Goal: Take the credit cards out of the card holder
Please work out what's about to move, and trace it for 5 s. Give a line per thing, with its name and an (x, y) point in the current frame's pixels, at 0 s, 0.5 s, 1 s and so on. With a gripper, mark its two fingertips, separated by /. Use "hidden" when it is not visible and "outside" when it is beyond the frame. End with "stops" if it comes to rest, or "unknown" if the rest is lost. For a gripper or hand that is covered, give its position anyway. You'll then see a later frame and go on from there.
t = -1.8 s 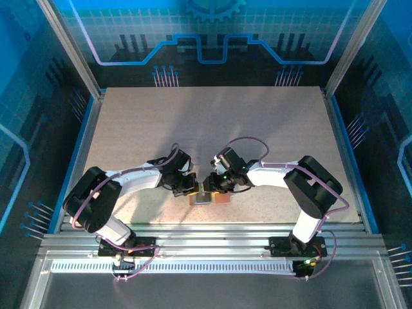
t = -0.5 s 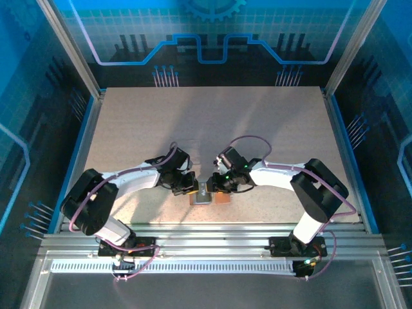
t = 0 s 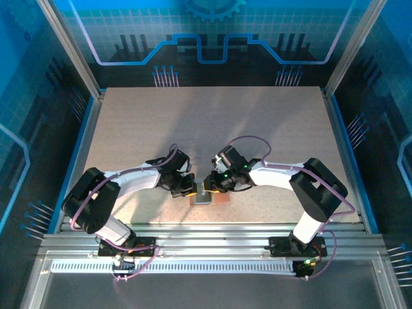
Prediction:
black VIP credit card: (203, 192) (203, 192) (206, 192) (206, 192) (206, 192) (206, 192) (206, 192) (206, 192) (206, 192) (209, 191) (213, 191)
robot's right gripper: (205, 189)/(209, 190) (206, 192)/(210, 193) (208, 191)/(213, 191) (212, 187)/(216, 188) (211, 187)/(215, 188) (212, 189)/(216, 191) (211, 190)/(214, 191) (211, 190)/(212, 191) (212, 191)/(213, 191) (216, 190)/(216, 190) (218, 189)/(218, 189)

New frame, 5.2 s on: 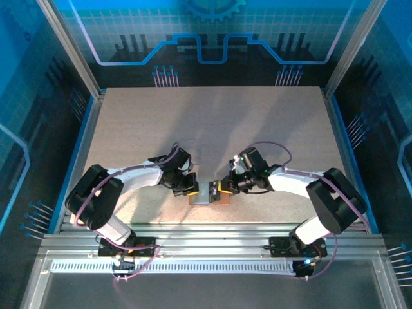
black VIP credit card: (214, 191) (218, 184) (222, 179) (224, 178) (225, 178) (226, 179) (227, 179) (227, 171) (225, 161) (225, 156) (226, 156)
clear plastic card stand: (192, 144) (192, 144) (192, 144) (193, 144) (196, 145) (205, 147) (208, 147) stops
robot's left gripper: (197, 192)/(197, 192) (201, 182)/(201, 182) (183, 155)/(194, 151) (172, 146)/(187, 138) (178, 149)/(192, 140) (191, 153)/(205, 146) (193, 153)/(207, 145) (195, 148)/(208, 140) (180, 147)/(194, 139) (188, 149)/(200, 139) (196, 149)/(207, 140)
robot's right gripper: (220, 189)/(220, 189) (221, 181)/(221, 181) (227, 177)/(227, 177) (229, 177)/(229, 177) (230, 177)/(230, 177) (231, 177)/(231, 177) (232, 177)/(232, 177) (234, 175)/(234, 175) (230, 160)/(230, 160) (228, 151)/(228, 151) (232, 154)/(232, 154)

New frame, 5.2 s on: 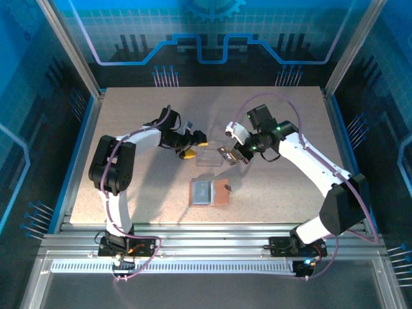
black VIP credit card: (227, 156) (221, 152) (217, 150) (214, 153) (211, 156) (209, 157) (210, 156) (210, 156) (210, 156) hidden hidden
robot's left gripper: (196, 154)/(207, 145) (192, 152)/(204, 143) (173, 161)/(187, 153) (168, 176)/(182, 168) (168, 179)/(181, 171) (168, 180)/(181, 172) (168, 180)/(181, 172) (171, 179)/(184, 170) (175, 179)/(187, 171) (185, 179)/(189, 177) (185, 180)/(187, 178)
robot's right gripper: (232, 154)/(232, 154) (231, 153)/(231, 153) (216, 146)/(216, 146) (212, 145)/(212, 145) (210, 154)/(210, 154) (210, 156)/(210, 155) (210, 153)/(210, 148) (206, 153)/(207, 147) (202, 168)/(206, 167) (200, 186)/(204, 185) (197, 193)/(201, 192)

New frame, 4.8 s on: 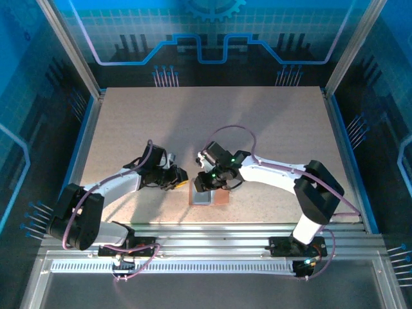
robot's left gripper: (186, 182)/(188, 180) (184, 180)/(187, 178) (183, 182)/(186, 180) (183, 182)/(185, 180) (188, 185)/(189, 184) (197, 188)/(197, 188) (198, 188)/(198, 188) stops
robot's right gripper: (198, 190)/(201, 189) (194, 193)/(199, 192) (194, 195)/(198, 195) (197, 196)/(203, 195) (202, 196)/(209, 194) (204, 196)/(210, 194) (205, 196)/(211, 194) (206, 196)/(213, 194) (206, 196)/(214, 194) (207, 196)/(215, 194) (209, 196)/(219, 192)

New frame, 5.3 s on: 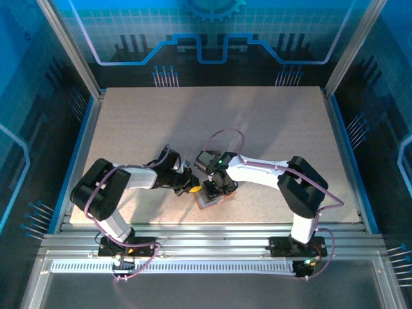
robot's left gripper: (201, 188)/(201, 188) (200, 188)/(200, 188) (198, 190)/(198, 190) (205, 176)/(205, 176) (214, 182)/(214, 182) (213, 185)/(213, 185) (211, 180)/(211, 180) (202, 188)/(202, 188) (199, 190)/(199, 190) (196, 192)/(196, 192) (196, 192)/(196, 192)
robot's right gripper: (211, 196)/(222, 192) (216, 192)/(227, 187) (223, 188)/(234, 184) (224, 194)/(232, 193) (220, 196)/(227, 195) (218, 190)/(225, 189) (210, 191)/(213, 192) (208, 191)/(210, 191) (206, 188)/(209, 188) (204, 188)/(206, 189) (202, 188)/(206, 189)

